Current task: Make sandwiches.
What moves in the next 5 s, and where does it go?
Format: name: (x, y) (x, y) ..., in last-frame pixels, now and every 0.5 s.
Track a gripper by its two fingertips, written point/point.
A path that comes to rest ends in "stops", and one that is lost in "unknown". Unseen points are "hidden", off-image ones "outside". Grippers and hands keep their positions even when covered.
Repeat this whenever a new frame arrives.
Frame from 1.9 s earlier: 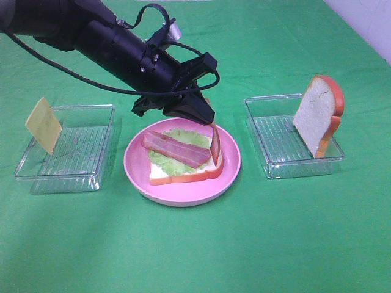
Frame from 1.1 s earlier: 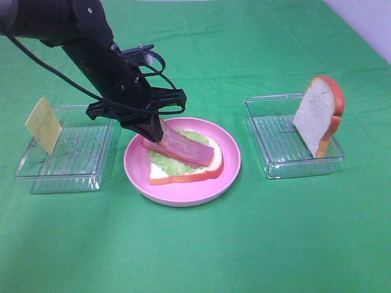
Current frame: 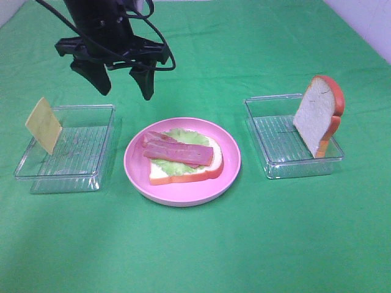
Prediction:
left gripper: (105, 95)/(148, 100) (57, 69)/(101, 76) (11, 67)/(49, 69) (0, 87)/(29, 87) (2, 110)/(42, 106) (10, 120)/(51, 115) (15, 118)/(53, 113) (17, 119)/(53, 115) (23, 120)/(51, 117) (32, 118)/(49, 117) (39, 119)/(46, 117)

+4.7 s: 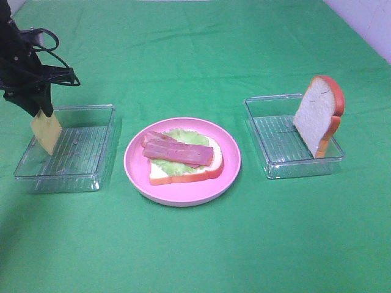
yellow cheese slice: (46, 126) (48, 125) (56, 114) (94, 90) (155, 110) (192, 129) (179, 141) (170, 144) (169, 148) stops
left gripper: (35, 117)/(49, 117) (41, 120)/(45, 116) (49, 110)/(53, 106) (87, 85)/(91, 81) (150, 105)/(154, 101) (184, 125)/(188, 120) (163, 136)/(179, 131) (148, 121)/(184, 116) (140, 77)/(180, 73) outside (1, 117)/(12, 100)

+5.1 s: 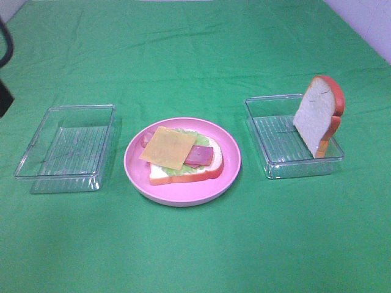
white bread slice: (319, 116) (319, 116) (319, 116) (319, 116) (319, 116) (319, 116) (319, 116) (299, 109) (258, 95) (217, 82) (187, 96)
right gripper: outside outside outside (318, 75)/(341, 80) (313, 67)/(364, 65) (307, 86)/(353, 87) (310, 103)/(341, 99) (302, 99)/(319, 94) (265, 84)/(281, 86) (227, 69)/(243, 77) (202, 86)/(217, 98)

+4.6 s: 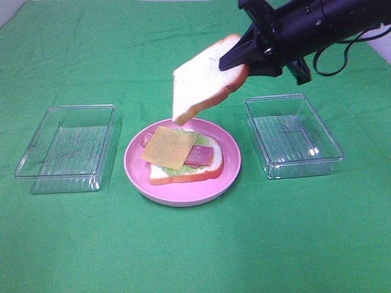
white bread slice: (208, 79) (182, 100) (167, 120) (168, 134) (173, 142) (176, 144) stops
right gripper: (220, 67)/(235, 75) (197, 91)/(212, 104) (182, 112)/(197, 124) (182, 126)/(197, 137) (179, 122)/(204, 146) (176, 119)/(210, 153) (186, 123)/(219, 152) (235, 124)/(257, 146) (297, 123)/(306, 139) outside outside

